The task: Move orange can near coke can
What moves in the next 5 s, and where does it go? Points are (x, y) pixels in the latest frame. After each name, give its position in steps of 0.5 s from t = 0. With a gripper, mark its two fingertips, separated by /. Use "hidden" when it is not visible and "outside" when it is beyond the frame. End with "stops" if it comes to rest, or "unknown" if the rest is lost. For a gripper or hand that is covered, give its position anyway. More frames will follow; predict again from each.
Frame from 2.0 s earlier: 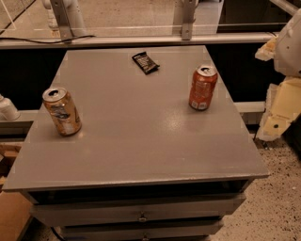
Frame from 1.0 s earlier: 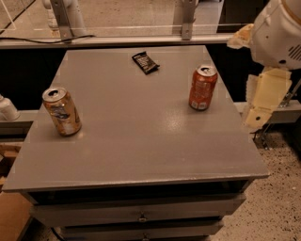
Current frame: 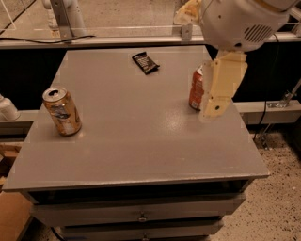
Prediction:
orange can: (63, 112) (63, 112) (63, 112) (63, 112) (63, 112) (63, 112) (63, 112) (63, 112) (63, 112) (64, 109) (73, 104)
robot gripper: (206, 119)/(177, 20) (198, 116)/(169, 21) (161, 117)/(133, 35) (126, 123)/(103, 49) (105, 130)/(87, 59) (90, 133)/(78, 63) (79, 135)/(71, 66) (68, 132)/(66, 71) (58, 130)/(60, 75) (59, 118)/(64, 87) (68, 110)/(73, 87)

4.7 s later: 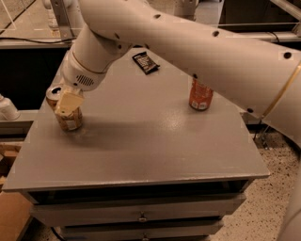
orange can: (64, 108) (77, 102) (90, 96) (121, 91) (155, 90) (189, 93) (206, 97) (215, 97) (226, 89) (233, 84) (233, 87)
robot gripper: (60, 113)/(65, 91) (73, 108)/(77, 85) (86, 103)/(90, 79) (117, 97)/(120, 74) (151, 96)/(154, 73) (184, 99)/(187, 74) (201, 104)/(204, 79) (211, 104)/(214, 80) (221, 93)/(223, 71) (229, 88)/(230, 68) (230, 91)/(231, 71)

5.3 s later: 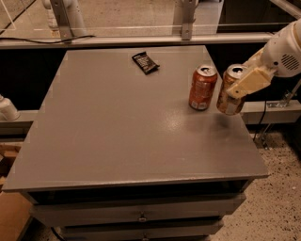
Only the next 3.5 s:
orange can: (233, 89) (232, 93) (226, 97) (222, 99) (222, 98) stops
robot gripper: (230, 93)/(231, 73) (229, 97)/(229, 77) (224, 100)/(224, 81) (220, 103)/(220, 84) (219, 102)/(220, 84) (219, 102)/(220, 83) (219, 111)/(237, 71) (227, 114)/(246, 64)

